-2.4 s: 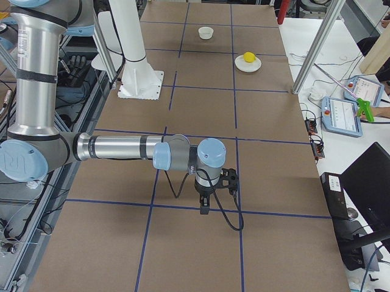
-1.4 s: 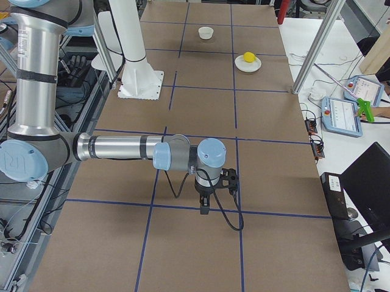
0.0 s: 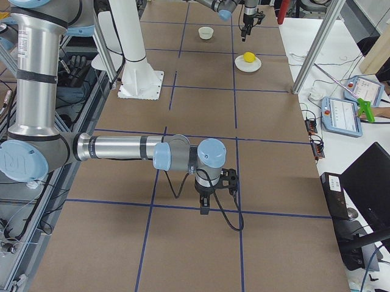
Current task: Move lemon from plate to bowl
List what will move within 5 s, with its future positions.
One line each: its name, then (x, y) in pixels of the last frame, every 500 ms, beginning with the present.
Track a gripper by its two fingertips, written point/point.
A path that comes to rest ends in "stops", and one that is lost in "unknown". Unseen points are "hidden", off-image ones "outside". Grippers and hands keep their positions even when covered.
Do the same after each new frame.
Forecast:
yellow lemon: (249, 57) (249, 57) (249, 57) (250, 55) (251, 53) (252, 51) (240, 39) (227, 27) (216, 20) (209, 22) (207, 25)
right gripper: (243, 41)/(249, 35) (247, 50)/(251, 44) (251, 58)/(254, 52) (251, 57)/(254, 51) (251, 55)/(254, 50) (251, 54)/(254, 49) (239, 43)/(241, 38) (226, 30)/(227, 26) (215, 23)/(216, 19) (209, 26)/(210, 21) (207, 28)/(207, 23)

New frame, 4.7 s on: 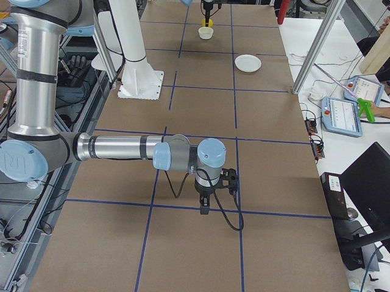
yellow lemon: (207, 23) (207, 25) (207, 27) (206, 29) stops
right gripper: (207, 27)/(208, 22) (207, 29)/(207, 24) (208, 26)/(209, 21) (209, 23)/(210, 18) (210, 20)/(212, 15) outside outside outside outside outside outside

